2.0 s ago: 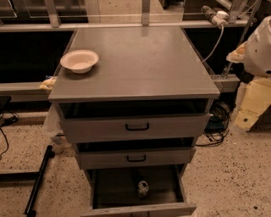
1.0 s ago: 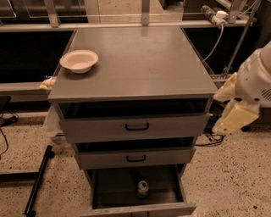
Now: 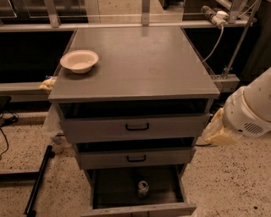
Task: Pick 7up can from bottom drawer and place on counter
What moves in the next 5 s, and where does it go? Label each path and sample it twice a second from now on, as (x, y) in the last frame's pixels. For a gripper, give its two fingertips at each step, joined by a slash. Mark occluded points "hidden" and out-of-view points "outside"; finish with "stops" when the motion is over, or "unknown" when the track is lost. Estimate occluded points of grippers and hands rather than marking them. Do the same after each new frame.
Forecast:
robot gripper: (205, 140)/(203, 134) (201, 156)/(199, 150) (191, 180)/(190, 175) (184, 190)/(183, 183) (183, 189)/(183, 182) (179, 190)/(179, 184) (173, 188)/(172, 183) (169, 189)/(169, 185) (166, 191)/(165, 186) (161, 194)/(160, 190) (155, 197)/(154, 193)

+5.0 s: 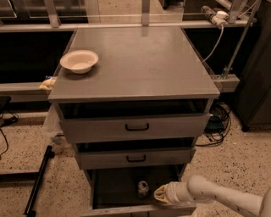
7up can: (143, 189) (143, 189) (143, 189) (143, 189) (143, 189) (143, 189) (143, 189) (144, 189) (147, 192) (150, 194) (152, 192)
robot gripper: (155, 197)/(154, 193) (150, 197)/(149, 190) (145, 198)/(145, 183) (143, 198)/(143, 177) (142, 198)/(142, 174) (141, 197)/(142, 173) (142, 198)/(143, 174) (142, 197)/(144, 181) (145, 200)/(147, 185) (149, 202)/(151, 187) (151, 200)/(153, 185)

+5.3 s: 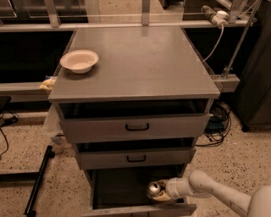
7up can: (153, 190) (155, 183) (156, 175) (158, 171) (159, 164) (161, 155) (163, 144) (164, 134) (163, 114) (164, 110) (165, 104)
robot gripper: (152, 198)/(155, 183) (154, 192)/(156, 176) (156, 184)/(158, 167) (157, 180)/(160, 162) (159, 174)/(161, 155) (161, 166)/(163, 145) (163, 155)/(166, 134) (165, 146)/(167, 123) (165, 126)/(167, 101) (166, 122)/(168, 96) (167, 115)/(169, 90)

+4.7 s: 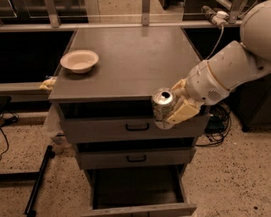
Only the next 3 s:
7up can: (164, 108) (166, 99) (168, 84) (167, 75) (167, 72) stops
robot gripper: (166, 121)/(168, 95) (167, 110)/(170, 86) (168, 94)/(171, 72) (167, 83)/(171, 63) (166, 78)/(170, 60) stops

